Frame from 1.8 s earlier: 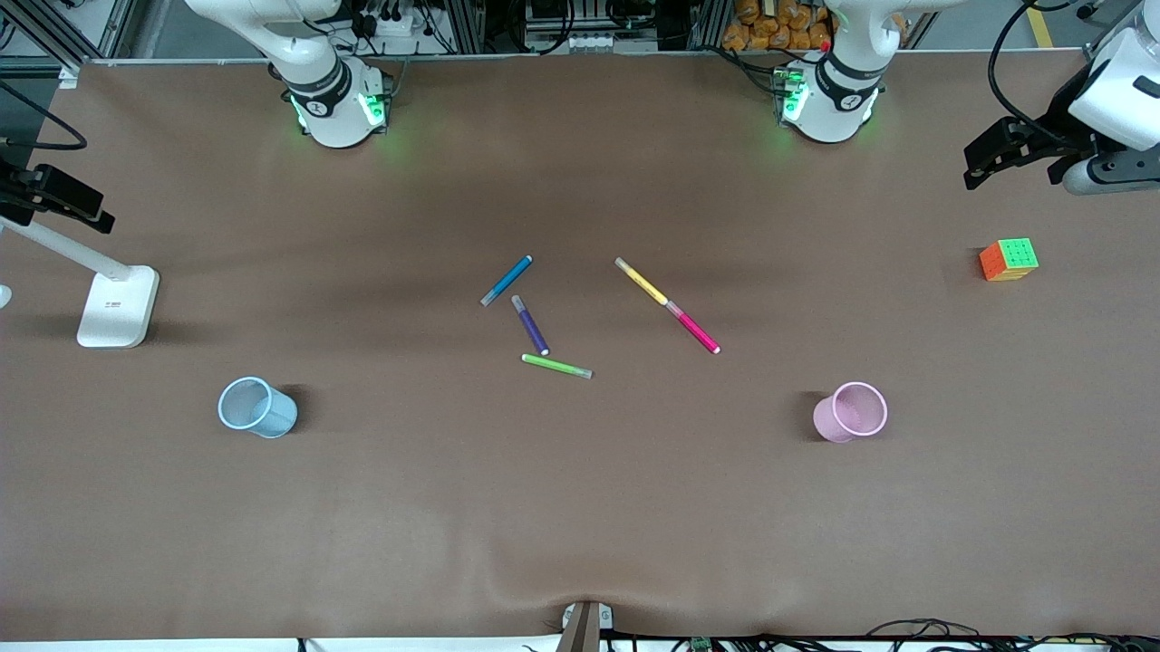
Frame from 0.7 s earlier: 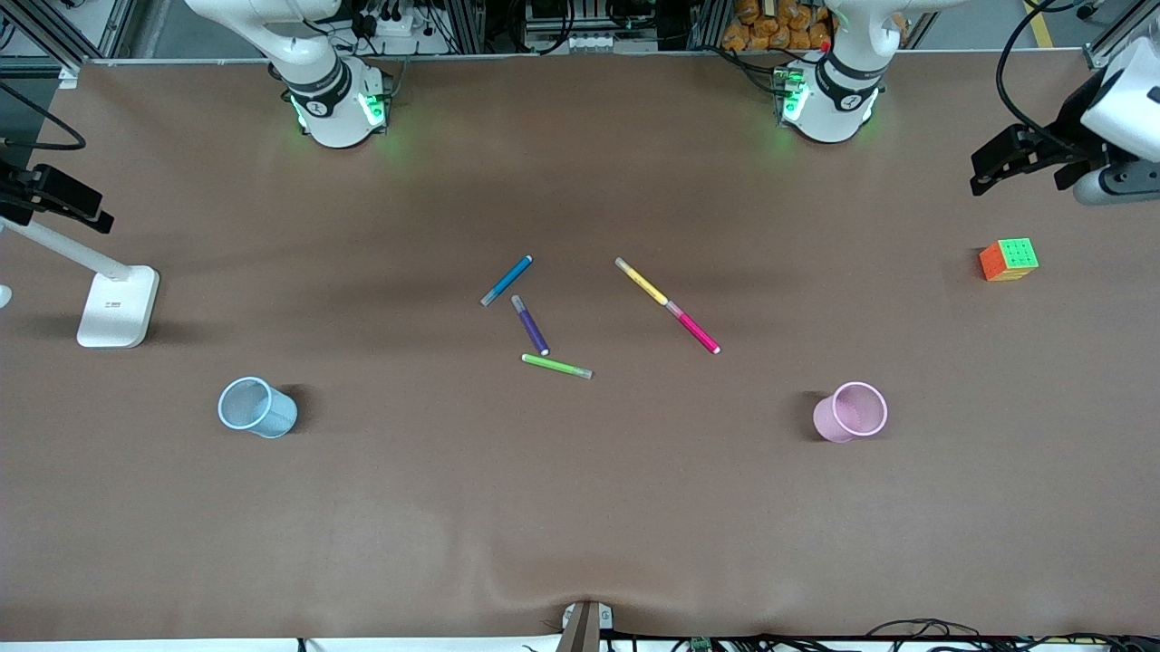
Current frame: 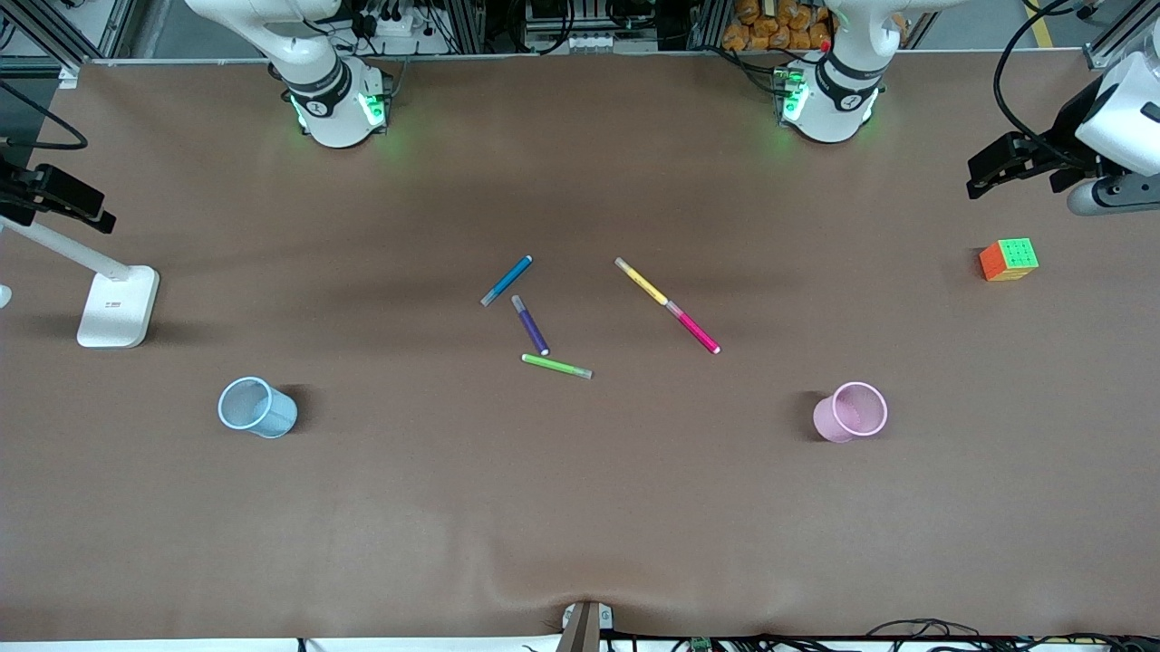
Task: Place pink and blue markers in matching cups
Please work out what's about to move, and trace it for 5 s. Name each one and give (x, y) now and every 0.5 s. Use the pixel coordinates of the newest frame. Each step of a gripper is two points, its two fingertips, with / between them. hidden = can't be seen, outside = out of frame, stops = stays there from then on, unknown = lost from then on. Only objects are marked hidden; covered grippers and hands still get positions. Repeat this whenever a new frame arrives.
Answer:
robot's left gripper: (974, 196)/(1051, 188) (953, 212)/(1026, 202) (889, 245)/(956, 231) (813, 279)/(872, 258) (733, 309)/(782, 282) (696, 319)/(737, 287) (675, 327)/(707, 293) (672, 327)/(696, 297) (672, 331)/(692, 304) (666, 320)/(681, 296) (671, 313)/(675, 307)

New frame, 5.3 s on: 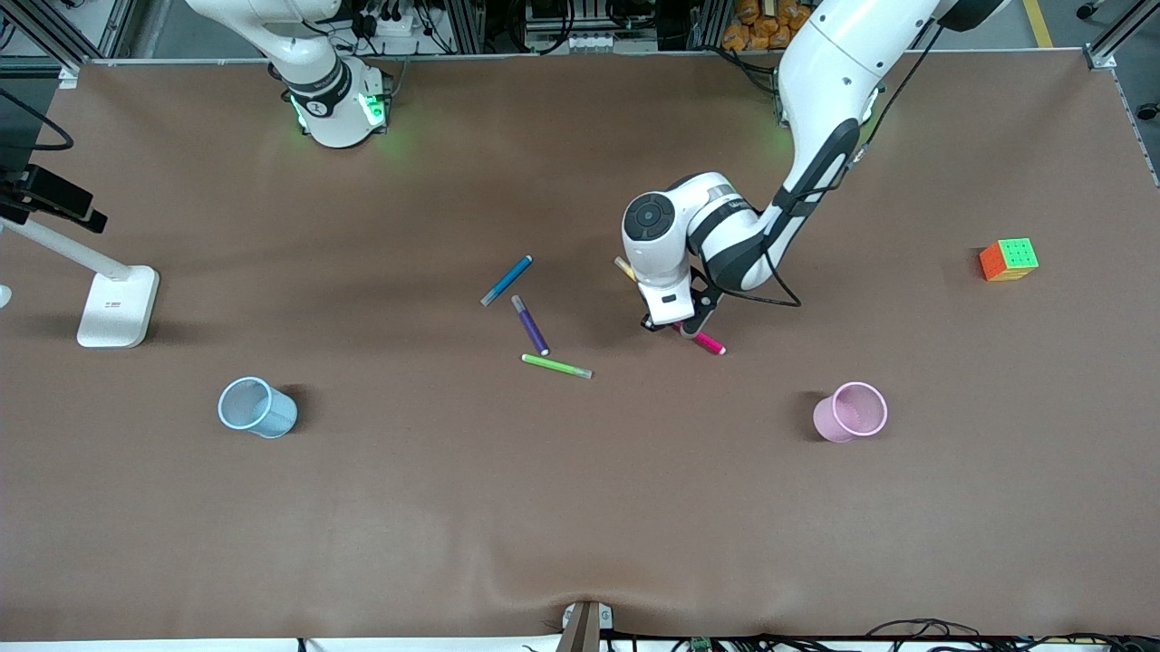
pink marker: (700, 335) (721, 360) (758, 366) (814, 380) (853, 389) (858, 392) (855, 394) (854, 397) (845, 407) stops
robot's left gripper: (670, 319)/(675, 312) (686, 344)/(690, 337) (723, 346)/(728, 338) (785, 355)/(791, 346) (836, 362)/(841, 354) (844, 371)/(848, 363) (844, 375)/(847, 367) (849, 382)/(850, 373) (848, 388)/(851, 372) (871, 414)/(877, 364) (911, 403)/(920, 353)
robot's right gripper: (37, 224)/(108, 230) (39, 230)/(108, 238) (81, 287)/(145, 295) (107, 297)/(167, 309) (214, 307)/(265, 324) (297, 305)/(341, 338) (387, 303)/(424, 338) (449, 300)/(472, 321) (473, 301)/(491, 319) (476, 296)/(492, 311) (485, 294)/(497, 305)

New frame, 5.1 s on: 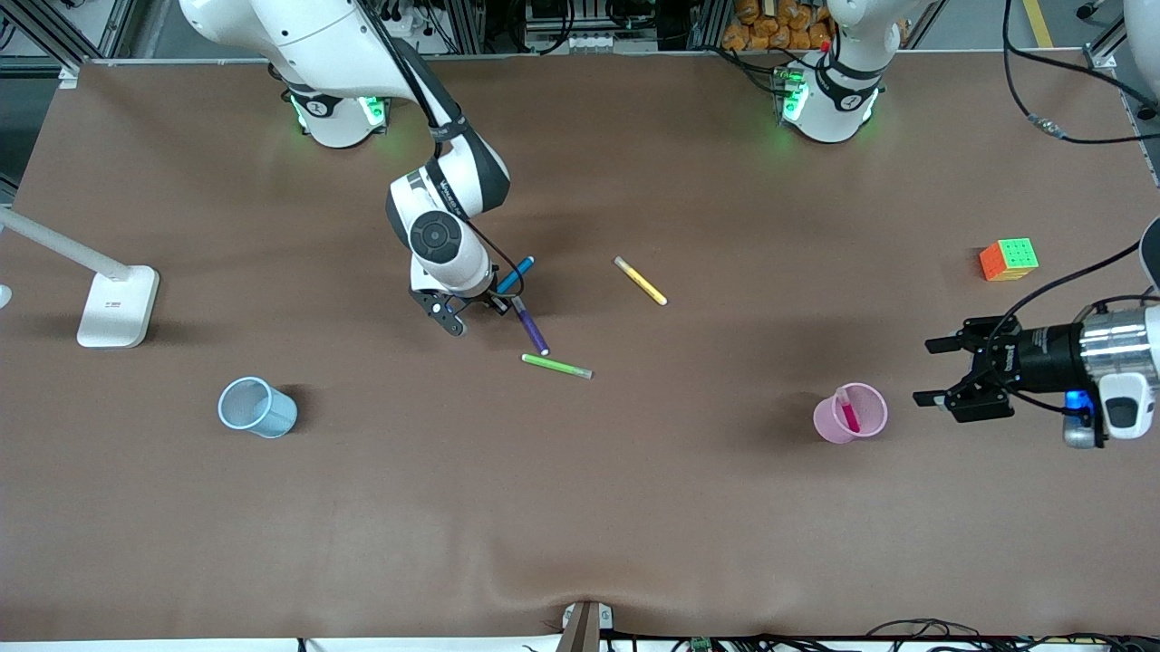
blue marker: (509, 281) (507, 283) (465, 303) (370, 338) (255, 365) (208, 386) (223, 406) (236, 408) stops
robot's left gripper: (918, 398)/(929, 348) (936, 357)/(973, 320) (991, 313)/(1060, 297) (996, 264)/(1072, 247) (979, 207)/(1052, 190) stops
robot's right gripper: (490, 295)/(497, 301) (488, 299)/(493, 304) (446, 320)/(452, 325) (345, 370)/(352, 376) (205, 396)/(214, 401) (161, 430)/(171, 435) (189, 445)/(198, 449) (209, 443)/(217, 447) (202, 437)/(227, 449) (182, 438)/(236, 462) (173, 442)/(234, 464)

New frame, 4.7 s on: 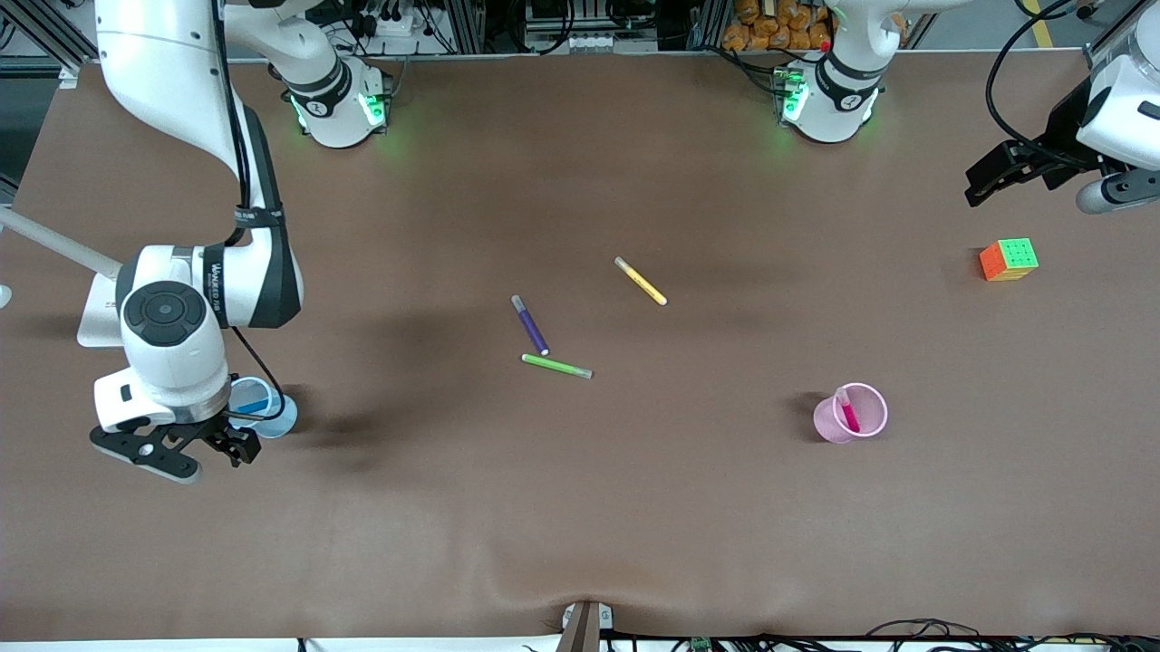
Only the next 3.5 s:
robot's right gripper: (181, 441)/(238, 464) (173, 439)/(235, 459) (131, 429)/(198, 443) (85, 386)/(152, 398) (58, 283)/(131, 294) (54, 230)/(126, 241) (77, 226)/(146, 232) (43, 236)/(118, 235)

